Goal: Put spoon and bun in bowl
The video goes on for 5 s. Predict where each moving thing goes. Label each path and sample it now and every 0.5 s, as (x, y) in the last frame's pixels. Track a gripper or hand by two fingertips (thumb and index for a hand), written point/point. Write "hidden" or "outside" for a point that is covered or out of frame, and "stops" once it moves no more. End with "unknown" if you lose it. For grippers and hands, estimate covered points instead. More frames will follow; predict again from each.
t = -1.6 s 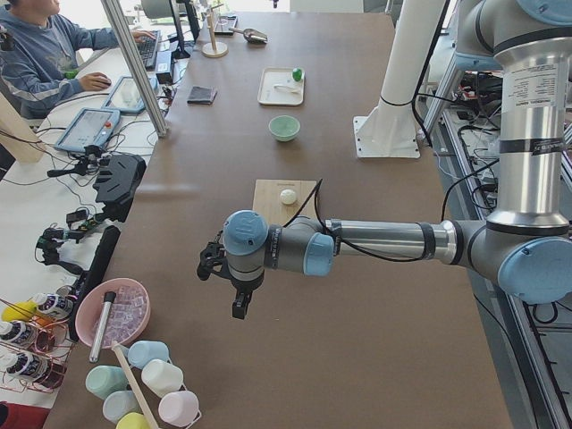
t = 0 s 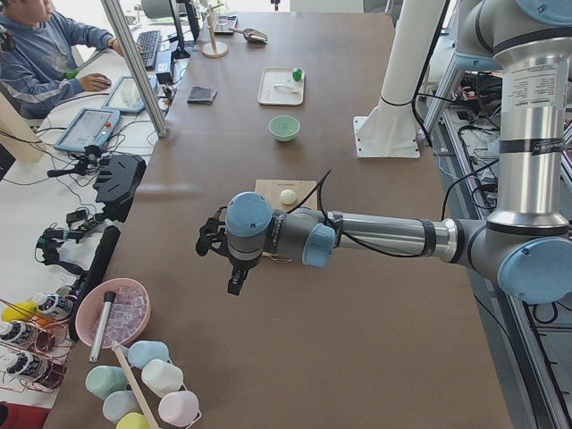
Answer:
white spoon: (288, 88) (288, 88) (288, 88) (288, 88) (288, 88) (288, 88) (287, 87) (284, 88) (280, 94) (278, 102) (278, 109)
left gripper: (233, 295)/(235, 290) (230, 278)/(232, 272) (227, 260)/(229, 255) (225, 249)/(227, 244) (225, 245)/(227, 240) (225, 241)/(227, 236) (229, 232)/(230, 227) (242, 213)/(244, 209) (269, 197)/(271, 192) (279, 195)/(280, 190) (283, 194)/(284, 190)
right gripper: (276, 12)/(276, 9) (275, 30)/(275, 28) (275, 49)/(275, 46) (276, 64)/(276, 61) (279, 74)/(279, 71) (283, 84)/(283, 80) (284, 90)/(284, 87) (279, 91)/(279, 88) (274, 96)/(274, 93) (273, 104)/(273, 101) (273, 112)/(273, 108)
hand on the left: (102, 78)/(111, 81) (102, 78)/(111, 81) (102, 78)/(111, 81) (102, 78)/(111, 81) (102, 78)/(111, 81) (102, 78)/(111, 81) (84, 78)/(91, 82) (46, 78)/(48, 84) outside outside (47, 83)/(48, 90)
hand on the right: (130, 51)/(142, 49) (118, 50)/(128, 48) (105, 50)/(113, 47) (91, 43)/(97, 40) (75, 31)/(79, 27) (59, 18)/(60, 13) (58, 20)/(58, 18) (75, 47)/(79, 52) (69, 62)/(73, 66) stops

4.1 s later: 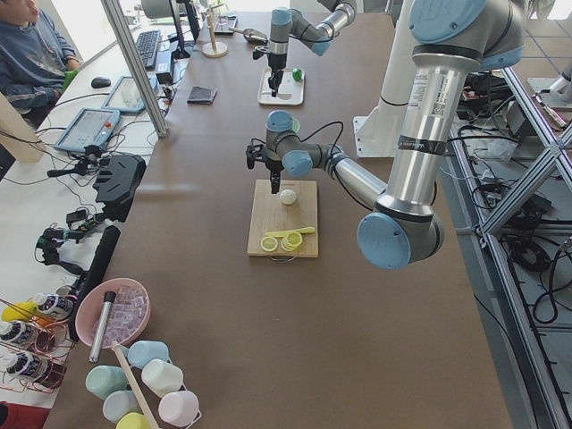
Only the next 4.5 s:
white spoon: (279, 95) (278, 103) (278, 109) hidden hidden hidden (276, 124) hidden hidden (276, 124)
white bun: (288, 197) (289, 197) (289, 193) (286, 183) (286, 168) (287, 152) (289, 135) hidden hidden (290, 127)
left gripper: (274, 194)/(275, 189) (280, 195)/(281, 191) (282, 192)/(283, 188) (280, 181)/(281, 177) (278, 164)/(279, 161) (276, 143)/(277, 140) (274, 123)/(275, 119) (257, 133)/(258, 129) (229, 180)/(231, 176) (208, 240)/(211, 234)
right gripper: (273, 97)/(273, 94) (273, 105)/(273, 102) (272, 113)/(272, 109) (272, 115)/(272, 112) (272, 106)/(272, 102) (273, 88)/(273, 85) (273, 71)/(273, 67) (271, 58)/(271, 55) (269, 44)/(269, 42) (273, 23)/(273, 20)
hand on the left: outside outside (47, 81)/(49, 88) (50, 73)/(56, 76) (52, 68)/(60, 70) (54, 65)/(62, 68) (56, 62)/(64, 66) (57, 60)/(65, 64) stops
hand on the right: (68, 65)/(71, 69) (68, 65)/(71, 69) (66, 64)/(69, 68) (60, 60)/(61, 67) (58, 58)/(59, 66) (58, 57)/(60, 64) (59, 55)/(62, 62) stops

